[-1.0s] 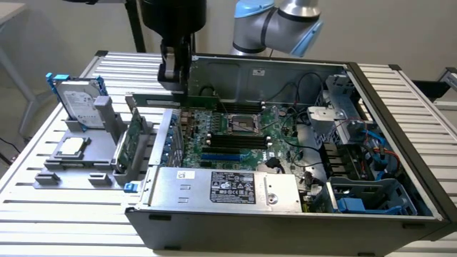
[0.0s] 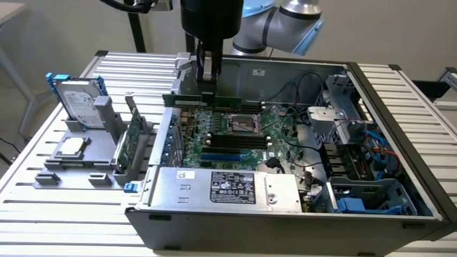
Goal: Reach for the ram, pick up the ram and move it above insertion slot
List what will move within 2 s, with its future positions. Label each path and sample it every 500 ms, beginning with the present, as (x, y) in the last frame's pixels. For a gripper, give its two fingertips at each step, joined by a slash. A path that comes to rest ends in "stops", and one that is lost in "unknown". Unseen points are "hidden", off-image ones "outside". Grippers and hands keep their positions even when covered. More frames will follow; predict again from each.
green RAM stick: (202, 101) (210, 99) (216, 94) (223, 91) (226, 89)
gripper: (212, 100)/(212, 101) (219, 97)/(219, 98) (225, 93)/(225, 94) (230, 89)/(230, 90) (239, 87)/(239, 88)

